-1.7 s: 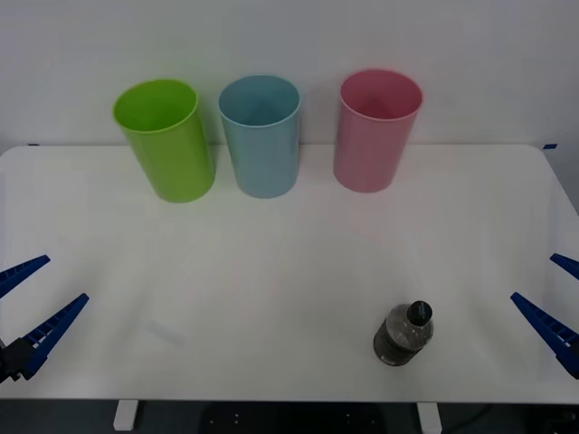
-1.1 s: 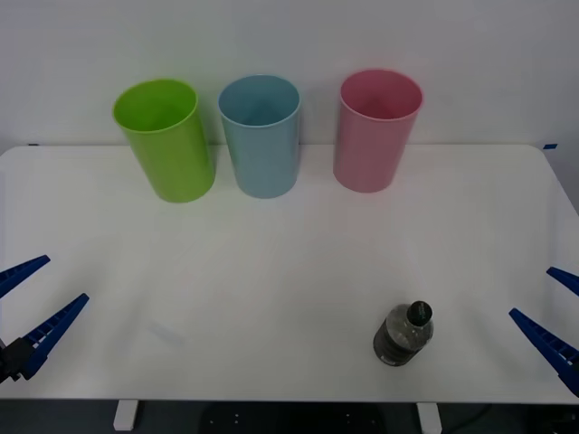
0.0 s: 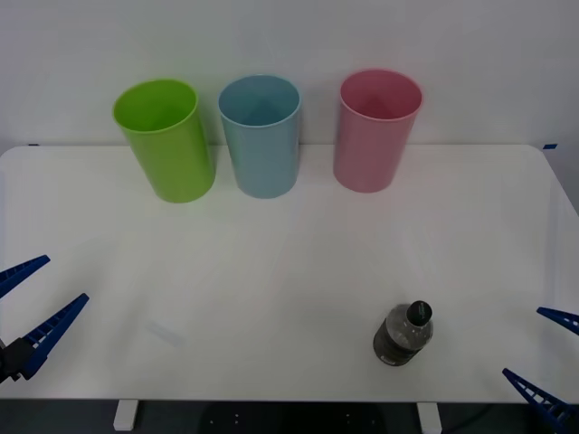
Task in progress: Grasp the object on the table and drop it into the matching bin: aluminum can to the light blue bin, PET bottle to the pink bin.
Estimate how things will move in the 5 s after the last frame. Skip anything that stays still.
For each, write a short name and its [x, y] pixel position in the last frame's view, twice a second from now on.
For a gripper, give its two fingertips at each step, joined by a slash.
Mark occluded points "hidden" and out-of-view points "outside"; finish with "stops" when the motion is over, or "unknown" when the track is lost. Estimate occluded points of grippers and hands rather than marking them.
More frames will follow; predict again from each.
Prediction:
PET bottle with black cap: [403, 335] [403, 335] [403, 335] [403, 335] [403, 335] [403, 335] [403, 335] [403, 333] [406, 329] [409, 313] [413, 281]
right gripper: [504, 371]/[538, 309] [484, 387]/[515, 326] [454, 377]/[486, 320] [426, 367]/[459, 314] [405, 361]/[437, 309] [388, 356]/[421, 304] [377, 350]/[412, 300] [377, 347]/[411, 302] [381, 339]/[410, 308] [383, 320]/[412, 299] [386, 288]/[417, 272]

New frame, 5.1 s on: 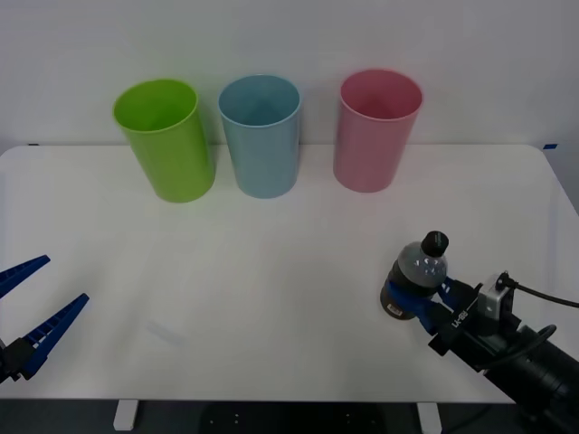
PET bottle with black cap: [414, 277] [432, 237] [451, 191] [469, 146] [475, 103] [463, 70] [440, 52] [414, 38] [397, 33] [396, 32] [372, 94]
right gripper: [387, 283]/[419, 268] [404, 242]/[435, 233] [419, 197]/[453, 190] [432, 153]/[469, 148] [438, 113]/[474, 108] [429, 78]/[462, 72] [410, 60]/[440, 54] [388, 46]/[416, 39] [373, 40]/[401, 33] [372, 40]/[400, 33] [361, 38]/[407, 28]

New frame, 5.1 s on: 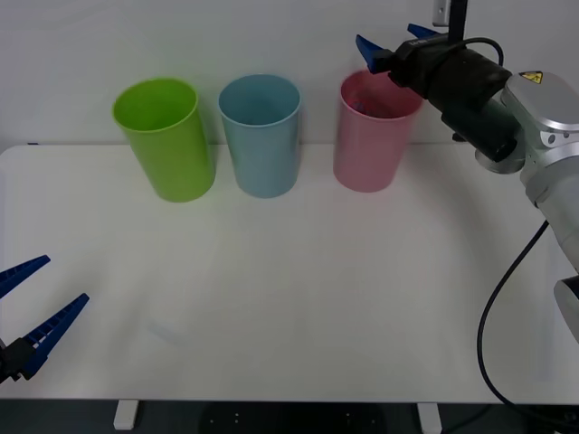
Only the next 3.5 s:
right gripper: [357, 37]/[409, 26] [356, 41]/[406, 28] [366, 58]/[416, 42] [384, 101]/[432, 78] [401, 145]/[449, 113] [416, 190]/[461, 151] [430, 237]/[472, 188] [443, 283]/[483, 226]

